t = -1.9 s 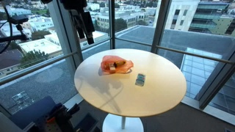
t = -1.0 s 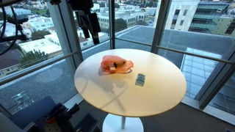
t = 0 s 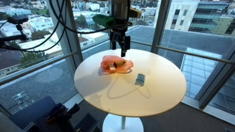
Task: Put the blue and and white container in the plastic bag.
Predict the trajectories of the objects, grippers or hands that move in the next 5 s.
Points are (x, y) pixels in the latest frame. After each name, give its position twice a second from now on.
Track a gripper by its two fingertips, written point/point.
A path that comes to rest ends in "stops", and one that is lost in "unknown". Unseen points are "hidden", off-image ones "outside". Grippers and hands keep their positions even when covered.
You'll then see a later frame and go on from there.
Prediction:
blue and white container: (140, 80) (140, 80) (140, 80) (140, 80) (140, 80) (140, 80) (140, 80) (141, 80) (142, 78) (139, 70) (130, 65)
gripper: (123, 57)/(115, 50) (124, 58)/(116, 52) (129, 62)/(120, 55) (137, 70)/(126, 64) (142, 75)/(131, 69) (146, 76)/(135, 71) (148, 78)/(137, 74) (147, 81)/(137, 76) (146, 80)/(139, 77) (144, 70)/(137, 68) (135, 65)/(128, 63)

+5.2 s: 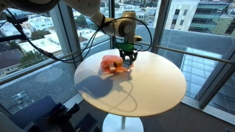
blue and white container: (127, 63) (120, 64) (116, 64) (116, 63) (116, 64) (114, 64) (114, 63) stops
gripper: (131, 65)/(125, 63) (124, 65)/(118, 63) (120, 66)/(114, 63) (120, 65)/(114, 62) (120, 65)/(114, 63) (117, 66)/(112, 64) (116, 64)/(110, 62) (116, 63)/(110, 61) (118, 62)/(110, 59) (124, 61)/(115, 58) (128, 59)/(119, 56)

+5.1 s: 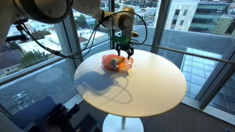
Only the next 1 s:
gripper: (128, 59)/(119, 56) (129, 55)/(120, 52) (126, 52)/(117, 48)

